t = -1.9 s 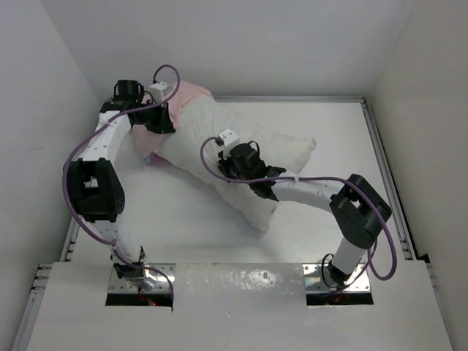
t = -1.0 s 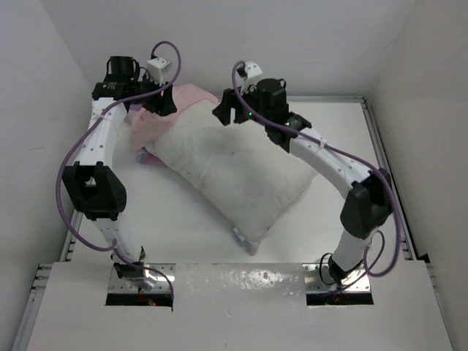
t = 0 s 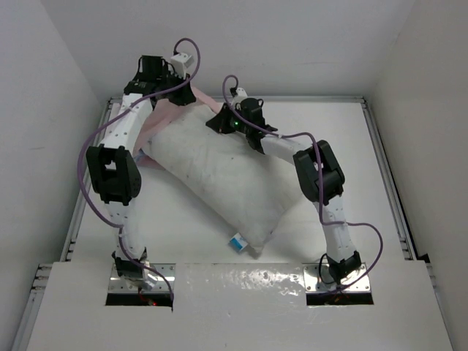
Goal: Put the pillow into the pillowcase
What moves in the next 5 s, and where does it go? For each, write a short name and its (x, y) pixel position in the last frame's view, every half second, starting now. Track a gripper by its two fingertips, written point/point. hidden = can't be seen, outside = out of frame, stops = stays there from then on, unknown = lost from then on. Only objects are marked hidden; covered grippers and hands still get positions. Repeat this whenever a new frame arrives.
white pillow: (222, 171) (216, 175) (223, 167) (230, 168) (231, 168) (231, 168) (231, 167) (227, 155) (225, 148) (223, 154) (220, 159)
pink and purple pillowcase: (161, 121) (155, 131) (183, 105) (188, 105) (192, 104) (195, 104) (196, 103) (184, 104) (169, 108) (163, 118) (162, 124)
robot's left gripper: (196, 99)/(197, 99) (202, 114)/(203, 115) (204, 124)/(205, 126) (178, 114)/(187, 120) (142, 130)/(153, 132) (146, 138)/(161, 140) (164, 133)/(165, 133) (163, 128)/(164, 129) (177, 121)/(178, 123) (185, 150)/(186, 154) (165, 117)/(171, 124)
robot's right gripper: (206, 124)/(207, 124) (193, 121)/(193, 121) (214, 108)/(215, 108) (228, 109)/(248, 109) (180, 121)/(201, 104) (183, 152)/(200, 135) (192, 143)/(196, 139) (197, 118)/(198, 118) (204, 105)/(205, 105) (194, 117)/(195, 117) (187, 127)/(187, 127)

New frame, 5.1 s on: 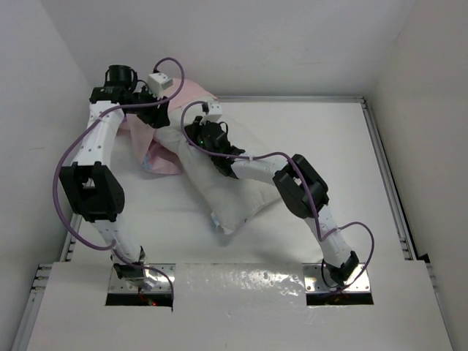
white pillow: (219, 159) (219, 159) (218, 159) (216, 159) (218, 161) (224, 165) (229, 169) (230, 170) (221, 177) (219, 180) (220, 181)
pink and purple pillowcase: (162, 124) (165, 124) (163, 124) (161, 123) (161, 127) (163, 132) (165, 138) stops
robot's left gripper: (163, 116)/(171, 123) (152, 122)/(154, 122) (172, 116)/(174, 117) (187, 119)/(188, 121) (188, 131)/(189, 132) (186, 136)/(189, 146) (180, 110)/(192, 116) (193, 120)/(194, 120) (192, 122)/(193, 122) (196, 121)/(197, 122) (199, 122)/(201, 123)
robot's right gripper: (186, 127)/(187, 127) (186, 128)/(187, 128) (183, 121)/(184, 121) (180, 110)/(181, 110) (183, 122)/(187, 121) (193, 132)/(214, 119) (226, 130)/(249, 122) (218, 144)/(237, 139) (207, 154)/(217, 151) (203, 157)/(216, 154) (205, 158)/(218, 155)

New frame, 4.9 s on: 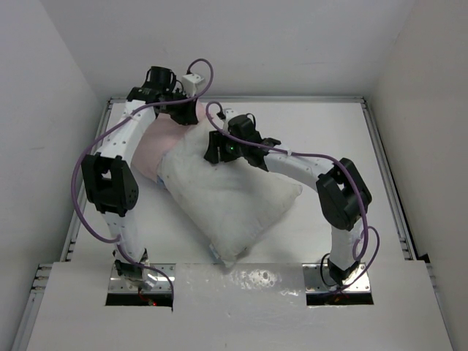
white pillow: (219, 181) (220, 183) (221, 184) (222, 186) (224, 187) (225, 189) (233, 175) (246, 173) (247, 173) (247, 172) (236, 174)
pink and purple pillowcase: (164, 140) (166, 140) (168, 140) (170, 140) (172, 140) (174, 139) (188, 124) (207, 116) (207, 115) (208, 114) (181, 120)
robot's left gripper: (198, 122)/(199, 122) (203, 122)/(205, 123) (205, 122)/(206, 123) (205, 115)/(206, 116) (206, 112)/(207, 113) (210, 115)/(212, 116) (226, 128)/(226, 129) (224, 133)/(228, 143) (164, 111)/(169, 114) (147, 128)/(156, 130) (148, 135)/(157, 136)
robot's right gripper: (205, 158)/(218, 155) (207, 160)/(219, 157) (204, 161)/(223, 155) (202, 149)/(223, 141) (209, 141)/(229, 135) (212, 142)/(213, 142) (215, 116)/(216, 116) (235, 118)/(248, 121) (238, 102)/(253, 96) (197, 143)/(213, 124) (202, 131)/(203, 130)

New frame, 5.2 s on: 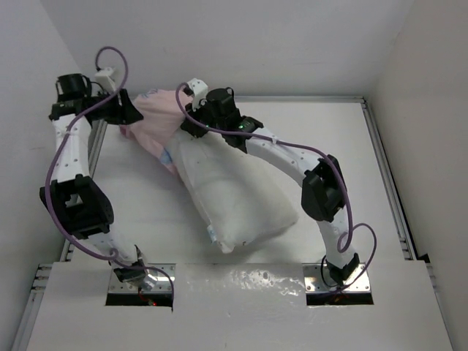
white pillow: (227, 177) (225, 176) (251, 175) (265, 175) (262, 176) (256, 177) (242, 166) (226, 147) (225, 147) (241, 173) (245, 175)
pink and purple pillowcase: (159, 124) (161, 135) (194, 129) (213, 124) (208, 122) (206, 126) (200, 129) (199, 112) (205, 101) (201, 133) (206, 132)
robot's left gripper: (133, 116)/(142, 117) (97, 71)/(113, 75) (195, 121)/(205, 134) (205, 129)/(214, 144) (209, 124)/(210, 126) (225, 109)/(226, 110) (230, 114)/(230, 115) (242, 109)/(242, 111) (245, 118)/(245, 120) (214, 107)/(222, 125) (197, 150)/(206, 164)
robot's right gripper: (181, 126)/(182, 125) (214, 120)/(214, 120) (272, 123)/(290, 133) (281, 120)/(306, 117) (248, 160)/(269, 147) (242, 158)/(263, 148) (236, 129)/(237, 129) (228, 97)/(229, 97) (222, 113)/(223, 113) (244, 123)/(266, 128) (266, 140)/(273, 140)

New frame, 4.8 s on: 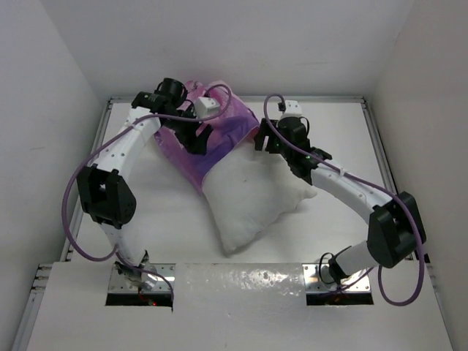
white pillow: (245, 175) (245, 175) (246, 175) (253, 205) (255, 220) (253, 219) (253, 219) (249, 211) (252, 192) (265, 179) (271, 175)
pink and purple pillowcase: (206, 132) (205, 132) (203, 126) (221, 128) (233, 129) (232, 131) (229, 132) (222, 130) (218, 125) (221, 125) (228, 124)
robot's left gripper: (197, 139)/(207, 153) (204, 161)/(207, 165) (201, 129)/(202, 130) (196, 107)/(197, 109) (202, 123)/(203, 125) (203, 121)/(213, 135) (233, 130)/(240, 148) (243, 144)/(244, 145) (244, 124)/(244, 126) (242, 130)/(243, 137) (207, 105)/(219, 123)
robot's right gripper: (256, 137)/(276, 138) (254, 141)/(275, 138) (258, 122)/(259, 122) (274, 117)/(275, 117) (285, 117)/(286, 117) (268, 110)/(294, 110) (271, 160)/(296, 155) (253, 172)/(254, 172) (246, 120)/(246, 120) (253, 113)/(259, 116) (280, 130)/(306, 133)

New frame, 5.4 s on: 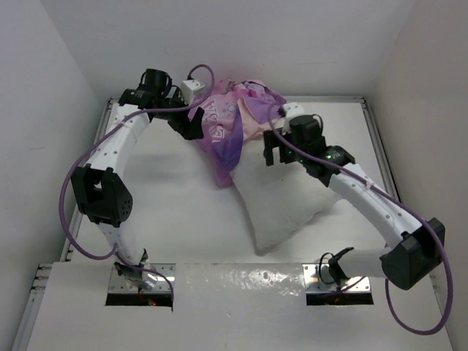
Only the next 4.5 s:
white pillow: (274, 174) (276, 174) (276, 173) (228, 162) (190, 157) (209, 155) (230, 156) (245, 159) (256, 161) (256, 161)
pink and purple pillowcase: (235, 123) (241, 123) (238, 121) (202, 115) (189, 105) (202, 104) (208, 97) (215, 99) (221, 100) (221, 99)
robot's left gripper: (191, 122)/(204, 136) (222, 148)/(231, 164) (231, 152)/(231, 153) (226, 126)/(226, 128) (221, 106)/(221, 107) (250, 127)/(251, 129) (280, 127)/(288, 144) (288, 103)/(297, 125) (240, 100)/(254, 117) (226, 98)/(241, 112)
robot's right gripper: (265, 153)/(289, 146) (254, 173)/(278, 162) (259, 166)/(259, 166) (229, 132)/(230, 132) (195, 151)/(195, 151) (250, 150)/(263, 156) (286, 154)/(310, 158) (288, 159)/(314, 161) (287, 151)/(313, 152) (273, 158)/(297, 159)

